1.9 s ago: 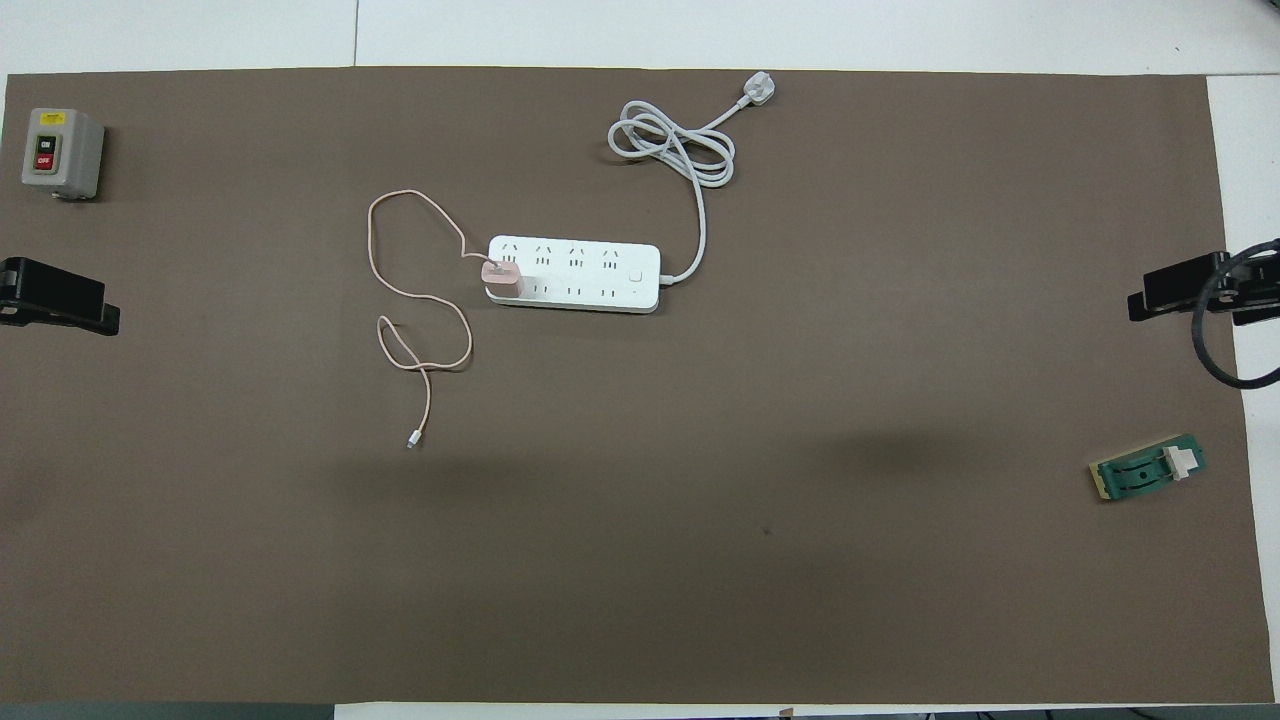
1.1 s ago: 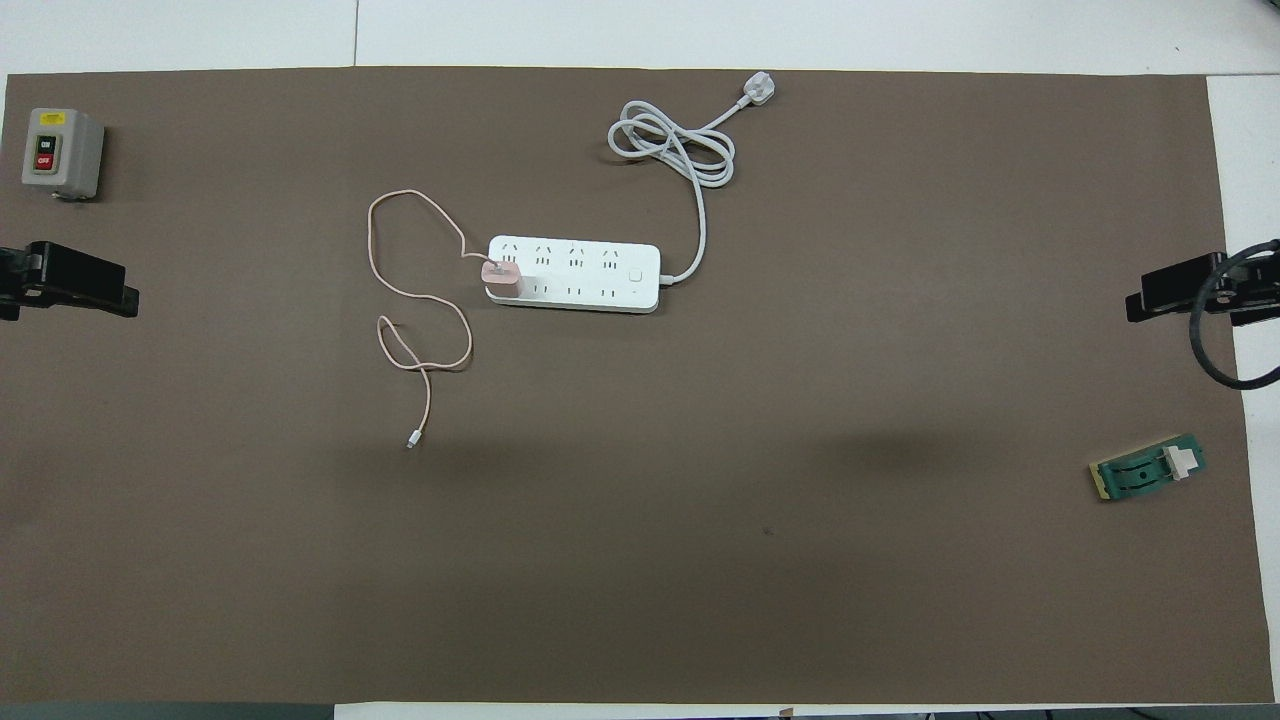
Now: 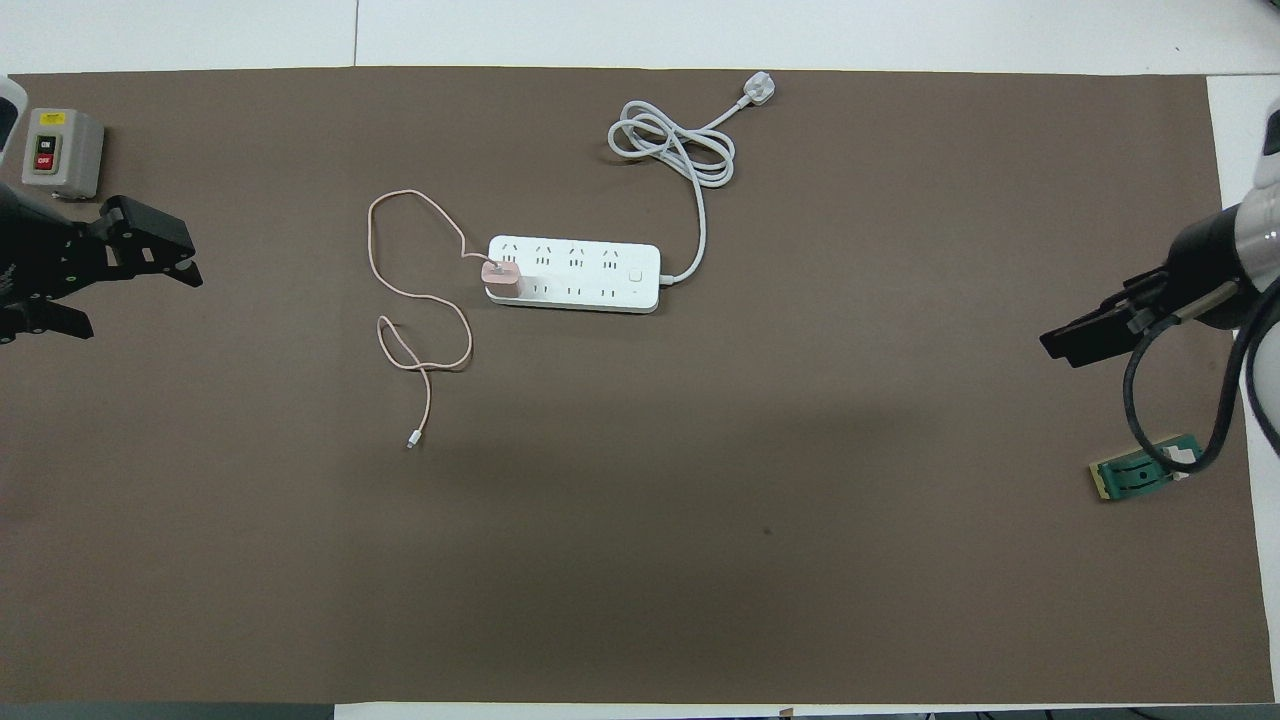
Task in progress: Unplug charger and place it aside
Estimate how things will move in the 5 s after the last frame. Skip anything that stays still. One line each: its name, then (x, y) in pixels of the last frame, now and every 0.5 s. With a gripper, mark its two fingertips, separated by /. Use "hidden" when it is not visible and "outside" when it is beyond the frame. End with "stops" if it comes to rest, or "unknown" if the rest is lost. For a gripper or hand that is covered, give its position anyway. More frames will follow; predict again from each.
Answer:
pink charger with cable: (500, 274) (500, 274) (500, 274) (500, 274) (500, 274) (500, 274) (500, 274) hidden hidden (496, 275) (474, 277)
robot's left gripper: (222, 250)/(136, 319) (252, 203)/(211, 296) (358, 181)/(350, 267) (462, 200)/(462, 273) (489, 220)/(487, 289) (496, 229)/(494, 295) (507, 245)/(504, 297) (510, 270)/(506, 303) (510, 271)/(507, 295) (510, 271)/(504, 294) (467, 273)/(459, 299)
robot's right gripper: (1052, 274)/(991, 345) (889, 261)/(863, 344) (748, 266)/(747, 348) (709, 252)/(708, 327) (661, 247)/(658, 318) (630, 249)/(631, 317) (620, 248)/(624, 315) (625, 243)/(628, 310) (628, 240)/(632, 307) (620, 239)/(624, 306) (615, 242)/(619, 305)

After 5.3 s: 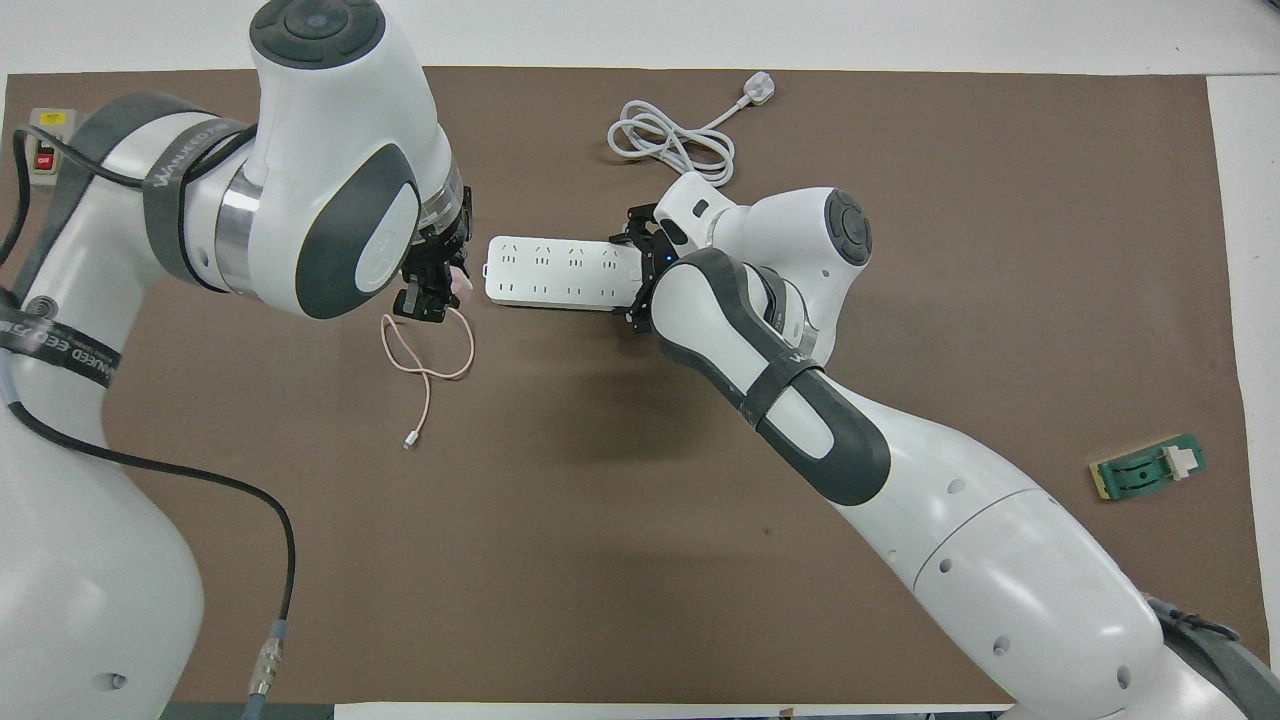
pink charger with cable: (448, 278) (263, 262) (74, 311) (21, 319) (17, 321) (17, 323) (40, 319) (62, 323) (92, 337) (140, 338) (174, 349)
robot's left gripper: (430, 272)/(419, 299) (270, 255)/(246, 285) (97, 306)/(55, 325) (26, 323)/outside (15, 327)/outside (16, 335)/outside (46, 332)/(22, 336) (75, 337)/(60, 340) (107, 353)/(97, 353) (151, 345)/(144, 347) (191, 375)/(186, 374)
robot's right gripper: (615, 242)/(619, 305) (615, 240)/(619, 308) (619, 225)/(620, 294) (673, 178)/(667, 251) (716, 163)/(708, 238) (777, 176)/(772, 257) (867, 200)/(861, 284) (1022, 221)/(993, 303) (1087, 263)/(1018, 319) (1130, 292)/(1044, 326) (1161, 325)/(1066, 340)

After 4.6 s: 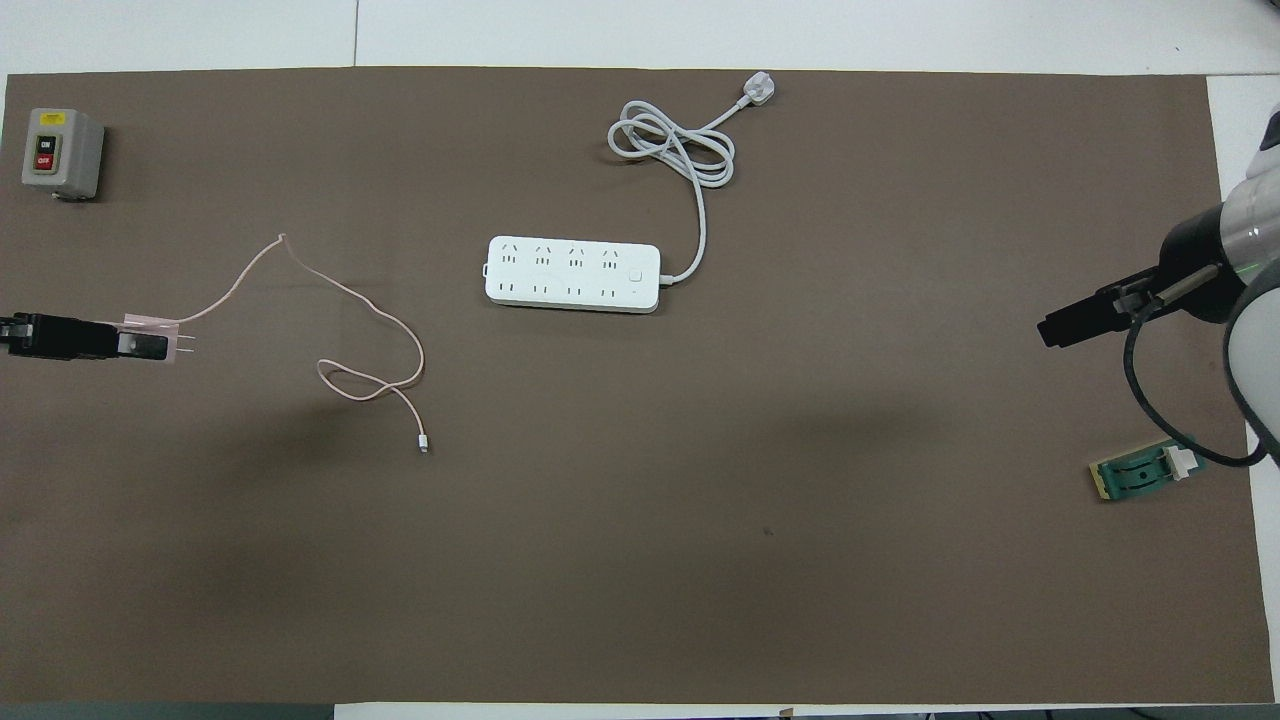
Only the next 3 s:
pink charger with cable: (150, 338) (180, 352) (204, 390) (257, 420) stops
robot's left gripper: (162, 347)/(155, 348) (194, 382)/(189, 381) (223, 400)/(218, 397) (226, 407)/(214, 400) (145, 366)/(128, 364) (39, 304)/outside (23, 321)/outside
robot's right gripper: (1137, 305)/(1051, 337) (1175, 326)/(1078, 340) (1204, 319)/(1103, 334) (1221, 324)/(1120, 340) (1168, 306)/(1067, 322) (1212, 301)/(1111, 307) (1208, 296)/(1107, 303)

